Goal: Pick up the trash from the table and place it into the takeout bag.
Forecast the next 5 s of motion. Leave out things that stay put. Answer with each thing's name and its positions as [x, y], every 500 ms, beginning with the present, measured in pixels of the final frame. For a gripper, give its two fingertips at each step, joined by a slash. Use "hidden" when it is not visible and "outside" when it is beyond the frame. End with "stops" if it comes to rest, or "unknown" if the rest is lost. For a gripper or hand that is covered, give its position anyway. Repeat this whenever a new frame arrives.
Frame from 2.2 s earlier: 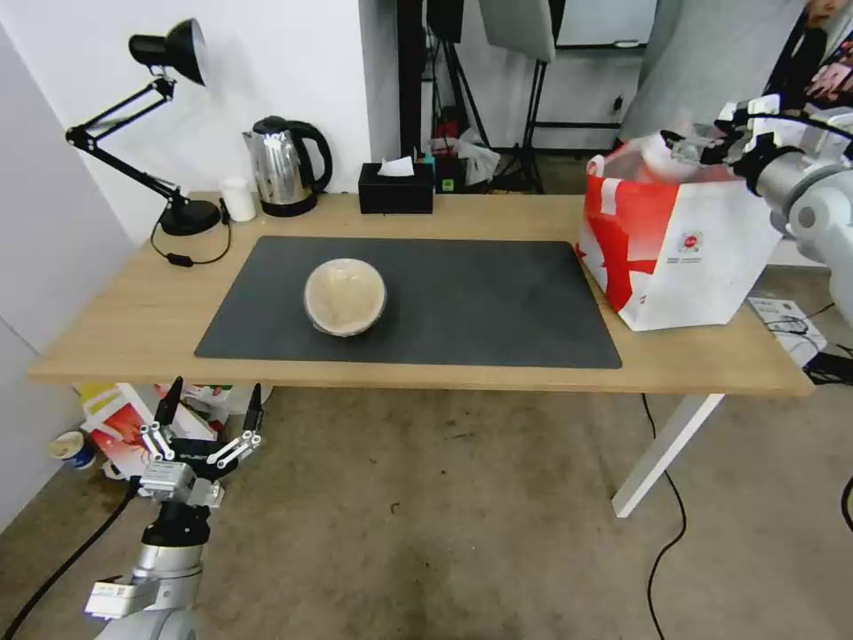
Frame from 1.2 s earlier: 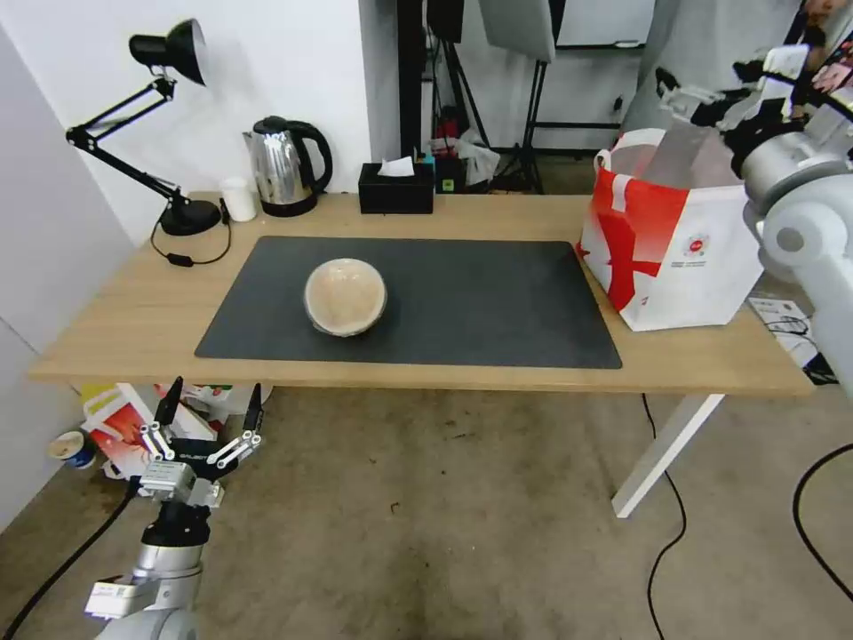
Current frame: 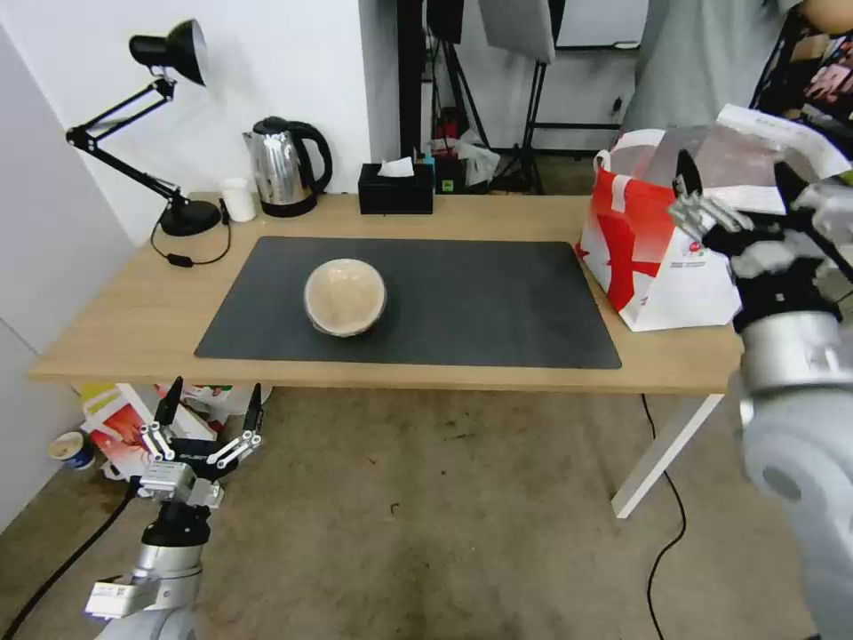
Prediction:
robot's right gripper: [778, 161]/[685, 150] [798, 230]/[705, 209] [772, 258]/[675, 244] [659, 297]/[574, 300] [654, 324]/[571, 326] [648, 359]/[567, 358] [637, 382]/[556, 382] stops

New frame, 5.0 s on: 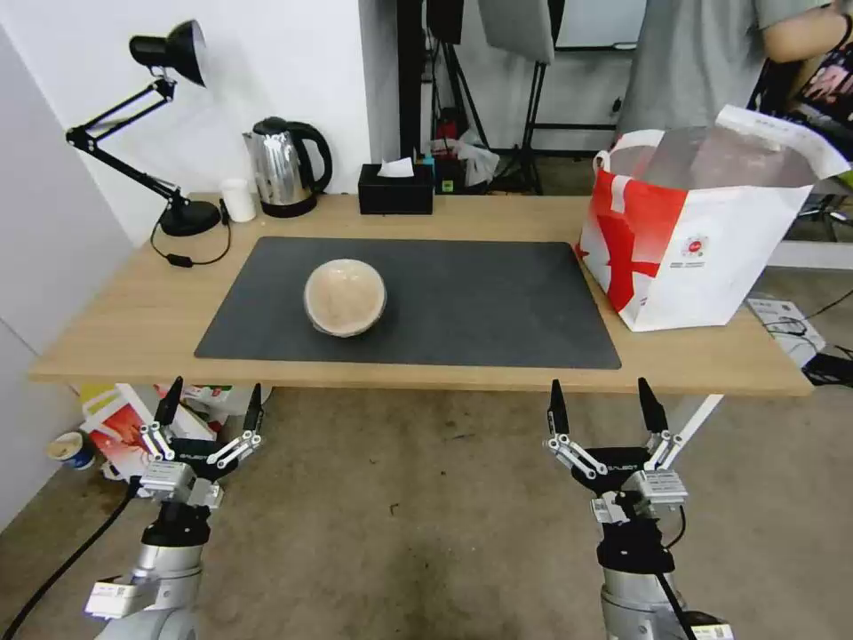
robot's left gripper: [183, 380]/[257, 387] [183, 380]/[257, 387] [183, 380]/[257, 387] [183, 380]/[257, 387] [2, 364]/[115, 356] outside/[94, 351] [17, 290]/[152, 307] [57, 270]/[187, 301] [100, 243]/[218, 291] [131, 219]/[236, 278] [147, 185]/[235, 255]

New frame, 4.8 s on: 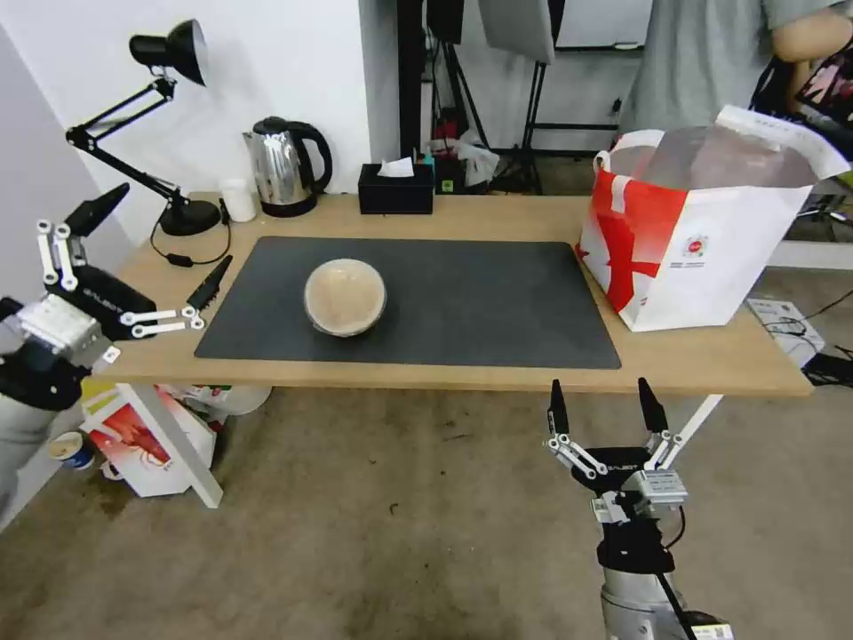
robot's left gripper: [132, 187]/[228, 256] [173, 183]/[252, 255] [207, 201]/[277, 267] [240, 226]/[301, 273] [256, 257]/[313, 293] [272, 274]/[326, 306] [274, 281]/[326, 309] [277, 280]/[327, 308] [260, 282]/[310, 307] [267, 283]/[316, 305] [277, 272]/[325, 293]

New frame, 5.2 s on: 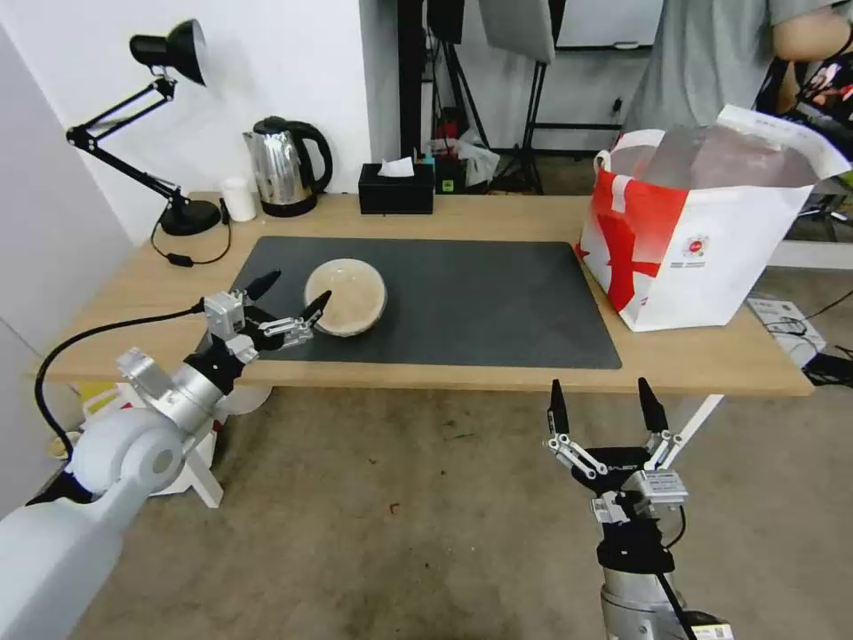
robot's left gripper: [281, 274]/[329, 294] [297, 279]/[342, 295] [297, 287]/[341, 299] [303, 292]/[345, 302] [311, 293]/[351, 302] [313, 299]/[353, 305] [320, 300]/[358, 305] [283, 270]/[325, 274] [254, 266]/[297, 267] [255, 277]/[296, 274] [281, 291]/[318, 284]

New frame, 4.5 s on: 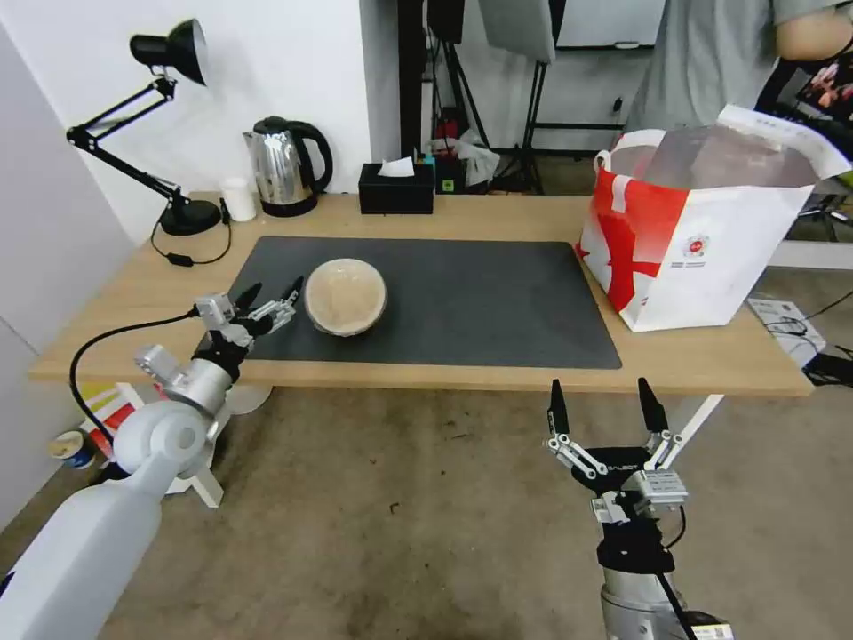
beige plastic bowl: [345, 297] [347, 297] [350, 296] [358, 295] [371, 295] stops
robot's left gripper: [255, 277]/[296, 274] [281, 291]/[318, 284] [303, 296]/[339, 289] [318, 301]/[352, 295] [332, 292]/[347, 289] [340, 285]/[340, 285] [335, 279]/[335, 279] [320, 275]/[324, 274] [291, 289]/[316, 284] [294, 298]/[330, 291] [314, 302]/[349, 295]

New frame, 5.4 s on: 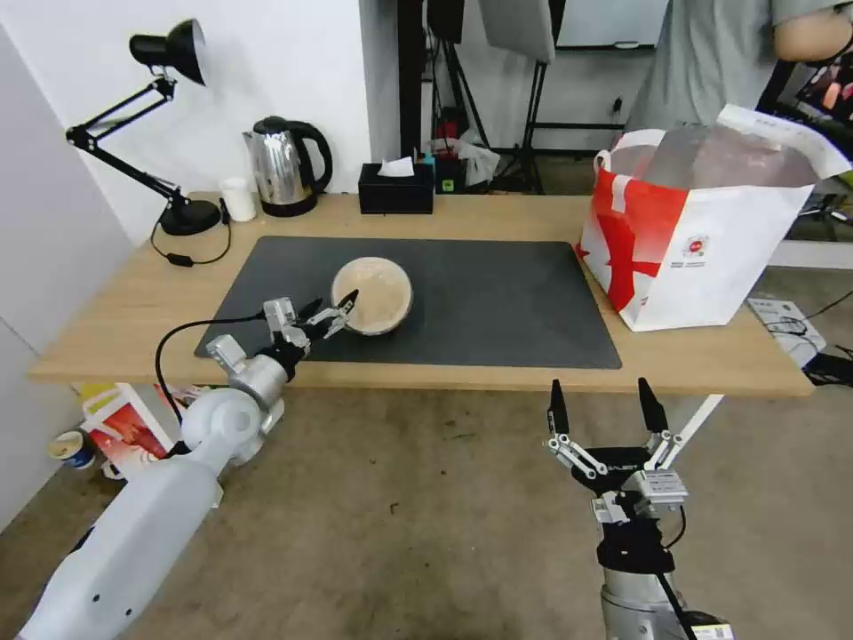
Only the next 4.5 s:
beige plastic bowl: [372, 296] [376, 295] [380, 293] [386, 296] [377, 296] [373, 276] [385, 266] [417, 229] [477, 190] [550, 169]
robot's left gripper: [322, 301]/[356, 293] [334, 301]/[367, 292] [349, 294]/[365, 290] [354, 290]/[354, 290] [347, 289]/[347, 289] [341, 265]/[342, 265] [356, 253]/[357, 253] [400, 192]/[400, 193] [455, 157]/[455, 157] [543, 132]/[543, 132]

